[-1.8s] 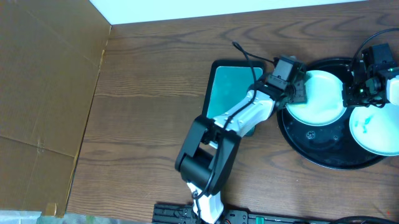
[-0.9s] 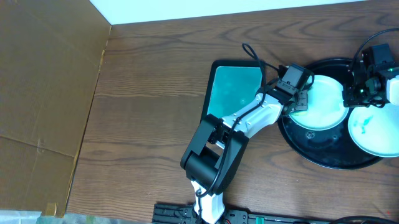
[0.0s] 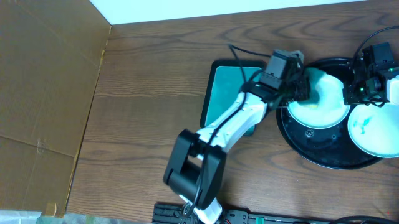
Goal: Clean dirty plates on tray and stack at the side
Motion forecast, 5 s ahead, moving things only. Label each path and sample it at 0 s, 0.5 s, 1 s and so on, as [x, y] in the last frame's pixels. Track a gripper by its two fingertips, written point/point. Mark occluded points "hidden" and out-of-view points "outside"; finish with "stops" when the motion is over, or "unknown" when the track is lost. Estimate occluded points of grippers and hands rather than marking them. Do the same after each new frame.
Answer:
green and yellow sponge: [310, 87] [257, 73] [235, 80] [218, 85] stops
pale mint plate: [319, 101] [326, 87] [335, 71] [342, 58] [340, 58] hidden hidden hidden hidden hidden hidden
pale mint plate: [381, 127] [381, 127] [381, 127] [381, 127] [381, 127] [381, 127] [381, 127] [381, 127] [381, 127] [381, 127] [370, 118]
left gripper: [302, 82]/[309, 88] [251, 68]/[258, 73] [229, 76]/[237, 79] [212, 82]/[220, 84] stops
right gripper: [343, 92]/[346, 96] [349, 80]/[353, 84] [348, 59]/[353, 64] [347, 42]/[353, 48] [349, 41]/[355, 47] outside outside outside outside outside outside

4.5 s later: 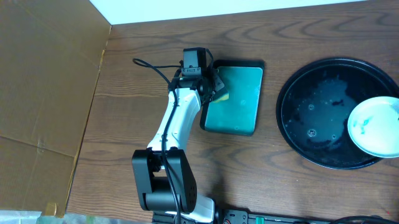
green and yellow sponge: [218, 85] [220, 84] [222, 84] [223, 83] [265, 82] [299, 88] [320, 98] [312, 96] [320, 96] [314, 94] [289, 88]
pale mint plate: [381, 127] [370, 118] [358, 108] [347, 99] [334, 101] [328, 102] [327, 100] stops
left gripper: [212, 82]/[220, 84] [213, 81]/[221, 83] [214, 80]/[222, 82] [215, 78]/[223, 80] [257, 76]/[264, 81] [293, 82]/[300, 88] [317, 93]/[324, 100] [309, 93]/[317, 99] [316, 92]/[323, 97] [309, 89]/[316, 94] [284, 83]/[292, 87]
right gripper: outside outside outside [378, 107]/[381, 111] [364, 105]/[367, 108] [356, 103]/[359, 106] [355, 102]/[358, 105] stops

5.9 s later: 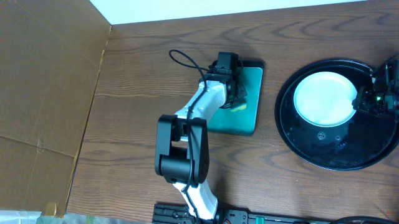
pale mint plate: [325, 100] [325, 100] [329, 91] [346, 72] [351, 79] [373, 70] hidden hidden hidden hidden hidden
left gripper: [233, 90]/[241, 92] [223, 84]/[242, 86] [210, 69]/[235, 72] stops
right gripper: [352, 102]/[355, 105] [352, 102]/[355, 105] [345, 94]/[350, 99] [360, 62]/[365, 67] [362, 67]/[368, 72] outside outside outside outside outside outside

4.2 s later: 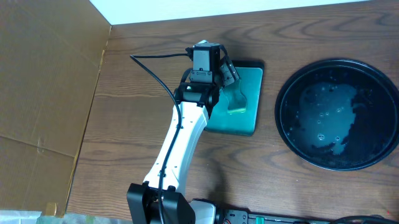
left gripper: [210, 69]/[235, 72] [210, 69]/[235, 72] [210, 69]/[235, 72] [210, 69]/[235, 72] [210, 69]/[235, 72] [210, 70]/[235, 72] [209, 73]/[235, 76] [209, 83]/[236, 84] [201, 114]/[230, 116] [196, 124]/[226, 123] [196, 122]/[223, 122]

